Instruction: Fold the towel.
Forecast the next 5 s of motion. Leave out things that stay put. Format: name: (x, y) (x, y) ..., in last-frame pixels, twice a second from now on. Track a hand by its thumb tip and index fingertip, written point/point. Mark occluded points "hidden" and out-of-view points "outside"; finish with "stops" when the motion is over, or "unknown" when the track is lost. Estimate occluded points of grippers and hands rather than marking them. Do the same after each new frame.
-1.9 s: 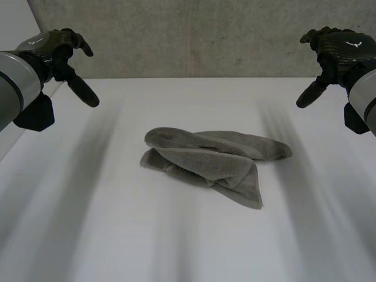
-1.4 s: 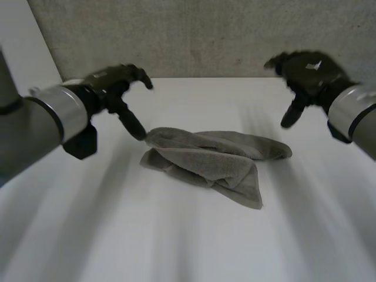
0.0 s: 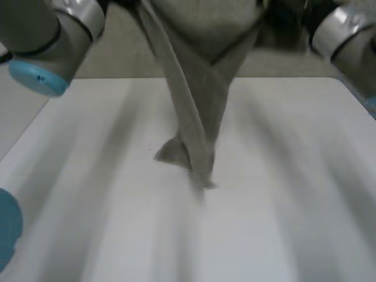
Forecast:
gray towel: (204, 74) (216, 126) (239, 138) (239, 163) (239, 164) (241, 157) (246, 150) (255, 155) (260, 156) (249, 159) (232, 153)
left hand: outside (159, 106)/(164, 99) (189, 142)/(201, 129) (170, 166)/(202, 120) (139, 165)/(163, 120) (148, 167)/(172, 125) (172, 172)/(194, 134) (173, 153)/(181, 146) (171, 177)/(191, 148) (165, 155)/(181, 131) (157, 122)/(165, 112)
right hand: (264, 12)/(259, 3) (267, 120)/(257, 107) (288, 139)/(278, 127) (301, 166)/(270, 110) (204, 199)/(188, 182) (213, 173)/(199, 160) (248, 139)/(235, 120) (274, 156)/(257, 136) (278, 147)/(260, 128) (279, 151)/(259, 133) (278, 151)/(257, 135)

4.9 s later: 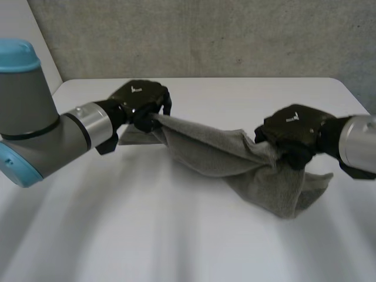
gray towel: (236, 162) (214, 118) (201, 113) (202, 149) (202, 156) (200, 155) (199, 155) (203, 153) (213, 149) (209, 168) (206, 171)
left hand: (159, 125)/(166, 115) (151, 111)/(161, 98) (140, 128)/(151, 114) (133, 167)/(143, 158) (136, 165)/(145, 156) (135, 154)/(143, 145) (141, 186)/(151, 169) (139, 195)/(149, 176) (128, 169)/(134, 157) (116, 187)/(124, 175) (101, 199)/(109, 187)
right hand: (280, 158)/(258, 142) (268, 123)/(252, 108) (267, 133)/(246, 105) (273, 194)/(245, 150) (266, 213)/(246, 181) (261, 207)/(249, 191) (277, 184)/(268, 171) (295, 167)/(286, 155) (314, 156)/(304, 145) (311, 177)/(296, 165) (305, 185)/(293, 173)

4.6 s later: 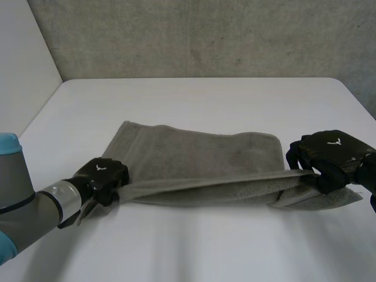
gray towel: (207, 170) (206, 171) (204, 171) (200, 138) (206, 80) (200, 142) (196, 142) (194, 142) (190, 136) (191, 125) (186, 76)
left hand: (116, 197)/(125, 184) (98, 199)/(106, 188) (96, 191)/(104, 180) (102, 90)/(107, 81) (107, 77)/(115, 66) (106, 140)/(109, 133) (95, 129)/(99, 123) (86, 121)/(89, 115) (85, 120)/(88, 114) (58, 80)/(62, 71) outside
right hand: (305, 180)/(293, 169) (305, 186)/(293, 174) (308, 183)/(295, 171) (286, 112)/(275, 102) (284, 59)/(276, 46) (276, 180)/(264, 169) (277, 182)/(266, 171) (279, 184)/(269, 174) (281, 159)/(274, 148) (327, 106)/(317, 95) outside

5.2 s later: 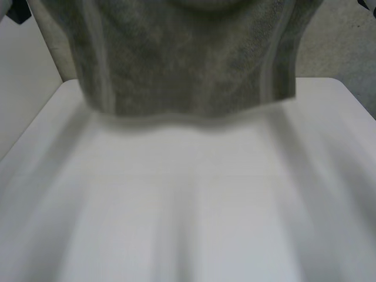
gray towel: (183, 53) (189, 121) (191, 146) (191, 147) (193, 143) (195, 150) (195, 150) (222, 154) (250, 158) (216, 159) (190, 160)
left hand: outside (91, 129)/(95, 123) (81, 123)/(86, 116) (92, 119)/(96, 110) (102, 119)/(107, 107) (92, 110)/(103, 62) (103, 150)/(115, 102) (103, 152)/(115, 103) (103, 153)/(115, 105) (102, 155)/(114, 106) (102, 157)/(115, 108)
right hand: outside (294, 141)/(286, 133) (306, 130)/(297, 121) (288, 126)/(278, 116) (280, 122)/(271, 110) (287, 106)/(267, 51) (313, 180)/(298, 152) (344, 162)/(337, 144) (374, 145)/(375, 136) (269, 156)/(251, 126) (192, 166)/(160, 122)

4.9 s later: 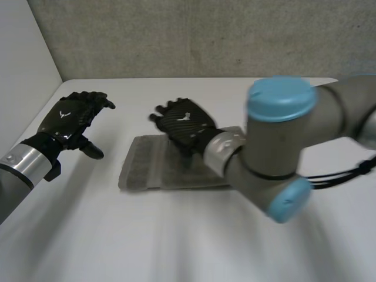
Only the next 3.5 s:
gray towel: (189, 160) (192, 160) (195, 161) (196, 169) (197, 179) (197, 183) stops
left hand: (102, 156)/(114, 107) (105, 158)/(117, 109) (108, 160)/(121, 111) (129, 151)/(142, 98) (153, 139)/(167, 82) (172, 182)/(179, 131) (167, 162)/(175, 111) (129, 109)/(127, 54)
right hand: (186, 165)/(151, 118) (219, 170)/(196, 139) (253, 174)/(242, 161) (246, 177)/(231, 149) (228, 178)/(206, 128) (223, 196)/(203, 145) (240, 160)/(224, 107) (287, 107)/(285, 43)

